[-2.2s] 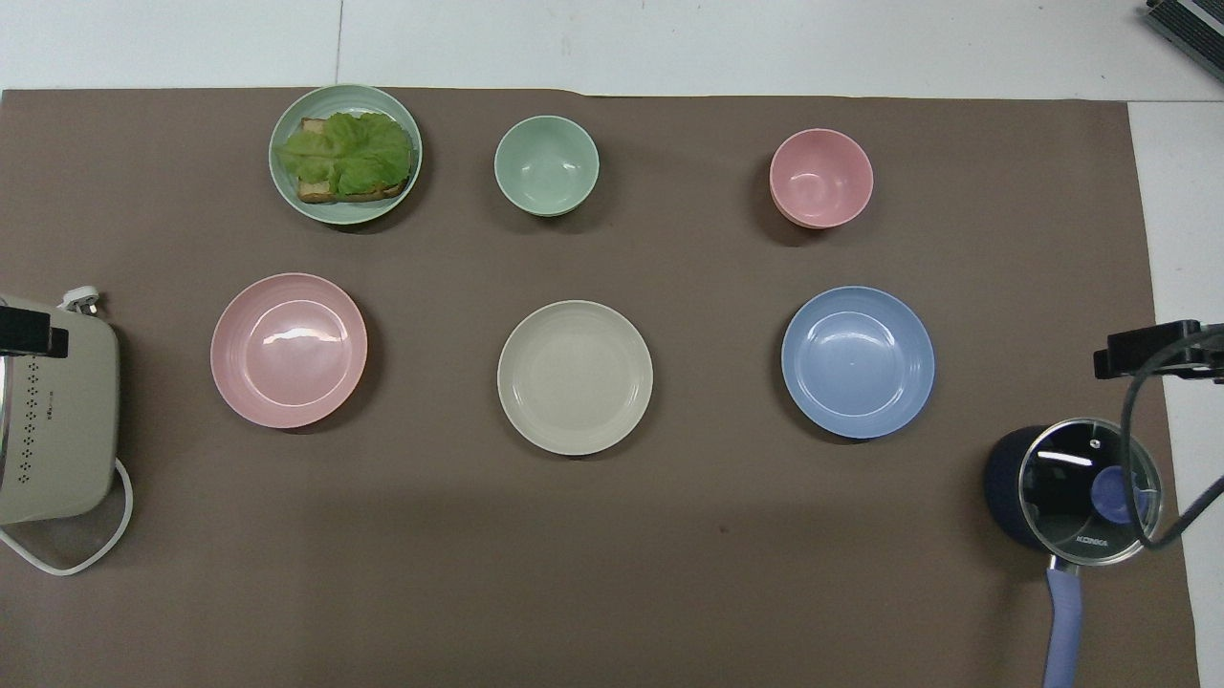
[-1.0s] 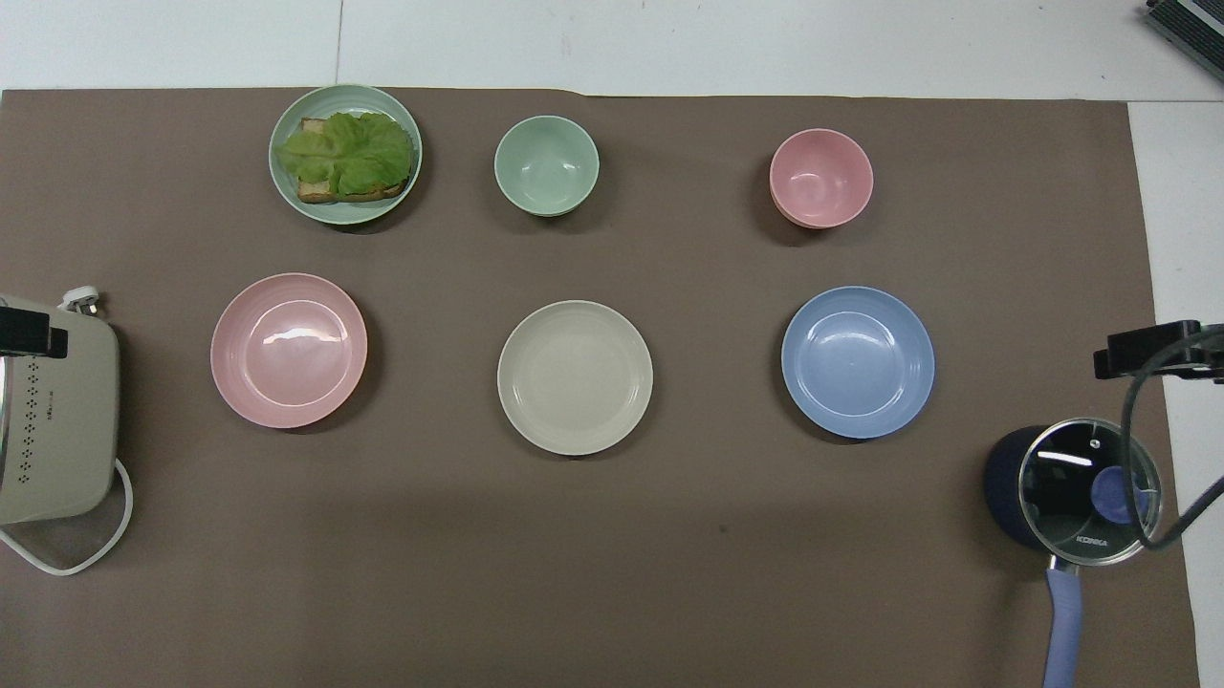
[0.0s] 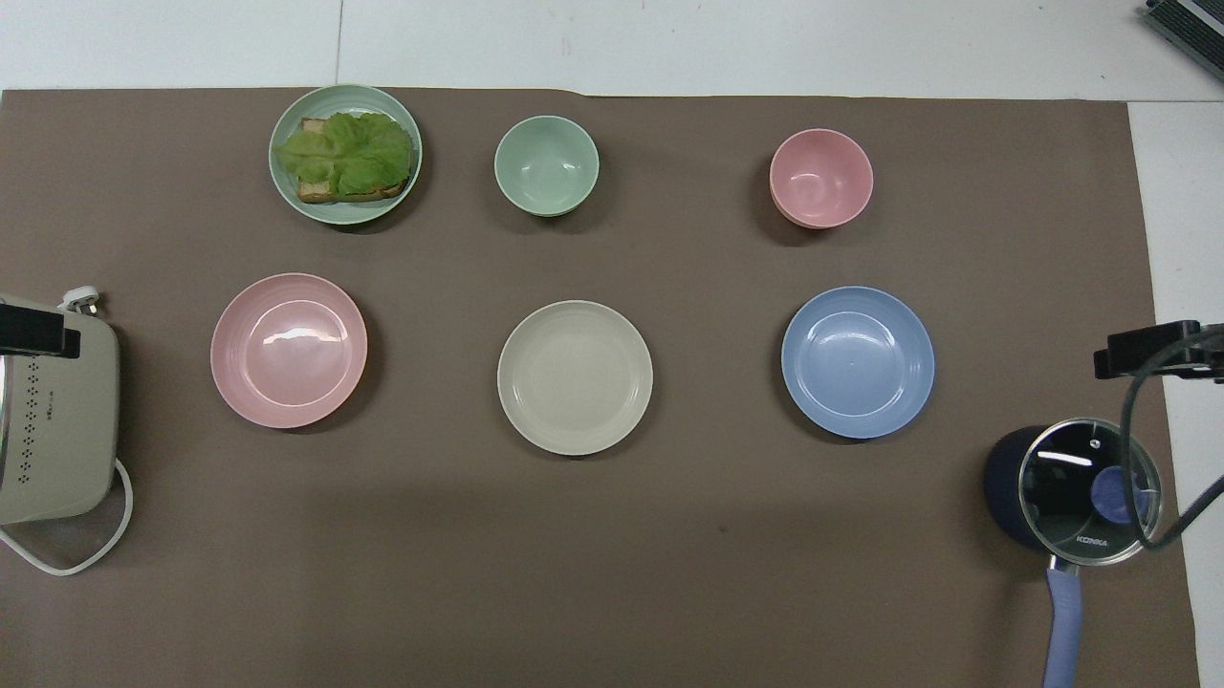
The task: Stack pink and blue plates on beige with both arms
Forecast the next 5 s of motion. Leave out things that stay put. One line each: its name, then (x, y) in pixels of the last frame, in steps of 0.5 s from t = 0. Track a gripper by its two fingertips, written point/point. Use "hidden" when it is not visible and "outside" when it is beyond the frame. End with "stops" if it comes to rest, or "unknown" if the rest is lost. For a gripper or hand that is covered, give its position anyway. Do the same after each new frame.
pink plate: (289, 350) (289, 350) (289, 350) (289, 350) (289, 350) (289, 350) (289, 350) (294, 350) (340, 352) (433, 358) (511, 366)
robot's left gripper: (62, 341)/outside (128, 310)/(30, 317) (170, 299)/(85, 308) (207, 316)/(133, 326) (231, 345)/(161, 355) (233, 353)/(179, 360) (211, 355)/(208, 356) (207, 356)/(203, 356) (246, 353)/(242, 353) (353, 362)/(349, 363) (433, 367)/(429, 368)

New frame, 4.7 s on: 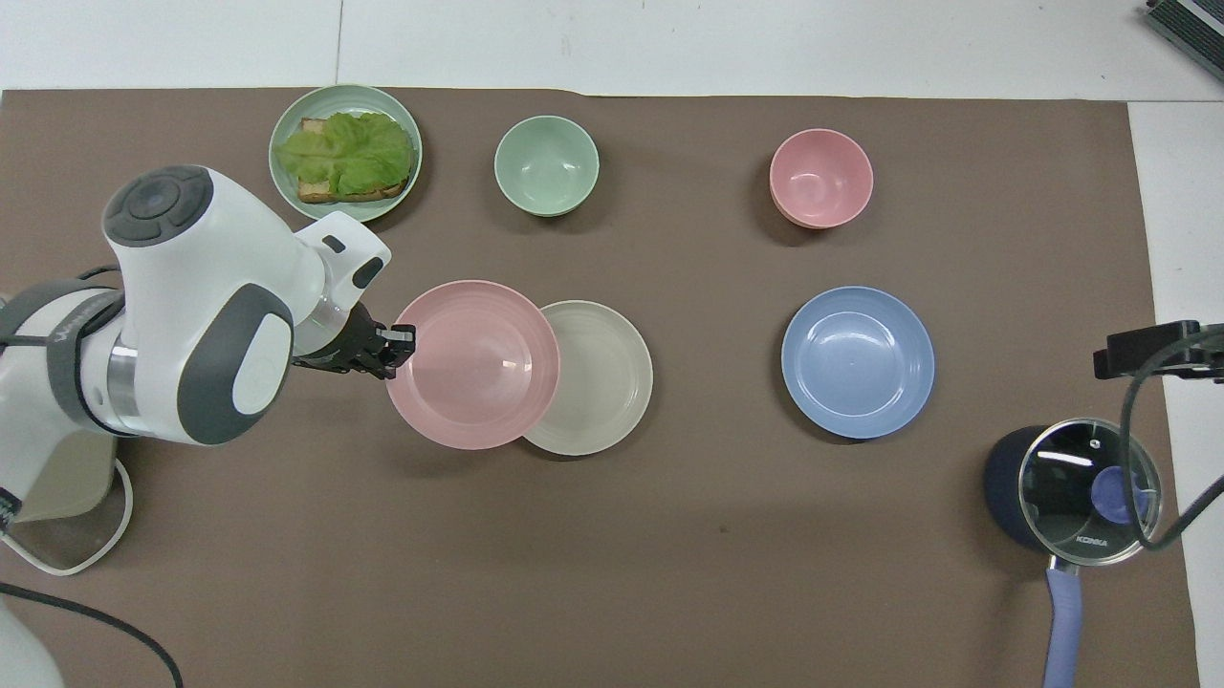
pink plate: (472, 365) (548, 367) (566, 369) (571, 374) stops
robot's left gripper: (387, 366)/(383, 366) (465, 369)/(461, 370) (488, 373)/(484, 373) (508, 369)/(475, 373) (497, 339)/(426, 349) (346, 307)/(262, 314) (215, 317)/(119, 321) (141, 328)/(36, 333) stops
robot's right gripper: (1215, 369)/(1105, 365) (1216, 369)/(1105, 365) (1216, 369)/(1105, 365) (1216, 369)/(1105, 365) (1180, 354)/(1075, 351) (1024, 333)/(943, 337) (973, 349)/(905, 352) (963, 358)/(899, 358) (936, 362)/(910, 362) (929, 350)/(926, 350) (958, 324)/(954, 325)

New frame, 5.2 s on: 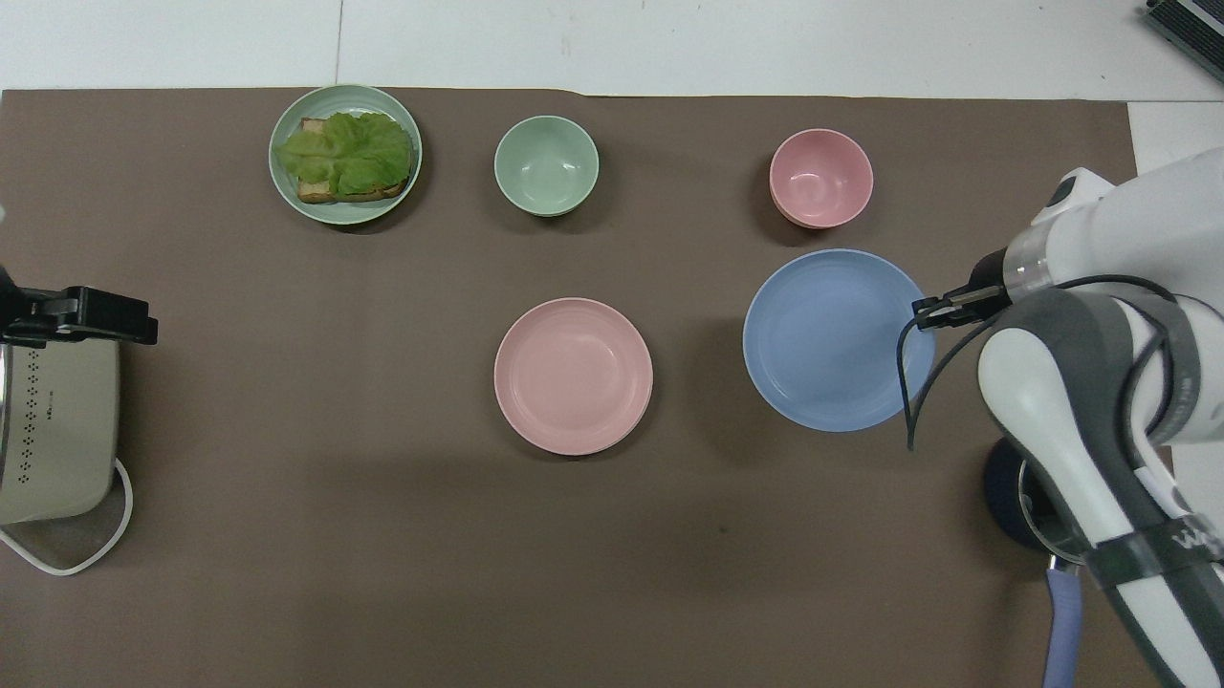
blue plate: (838, 340) (693, 346) (579, 361) (578, 366) (578, 365) (575, 367) stops
robot's right gripper: (923, 320)/(920, 321) (785, 333)/(781, 333) (661, 355)/(657, 355) (660, 362)/(657, 362) (658, 359)/(655, 359) (655, 359)/(651, 359) (681, 346)/(636, 347) (821, 290)/(746, 285) (882, 291)/(798, 284) (976, 279)/(874, 266) (1141, 292)/(1032, 258)

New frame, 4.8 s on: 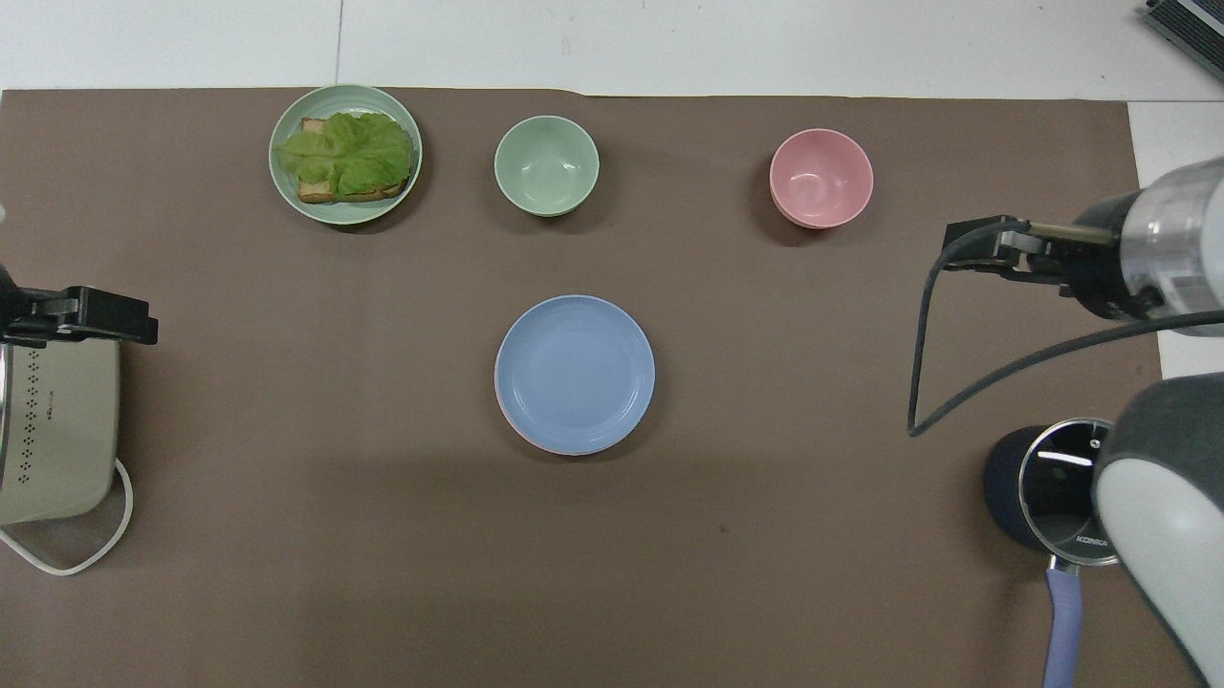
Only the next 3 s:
robot's right gripper: (1066, 281)/(957, 257) outside/(1131, 294) (1219, 351)/(1108, 343) (1213, 352)/(1104, 344) (1199, 354)/(1091, 348) (1204, 353)/(1095, 349) (1209, 351)/(1099, 346)

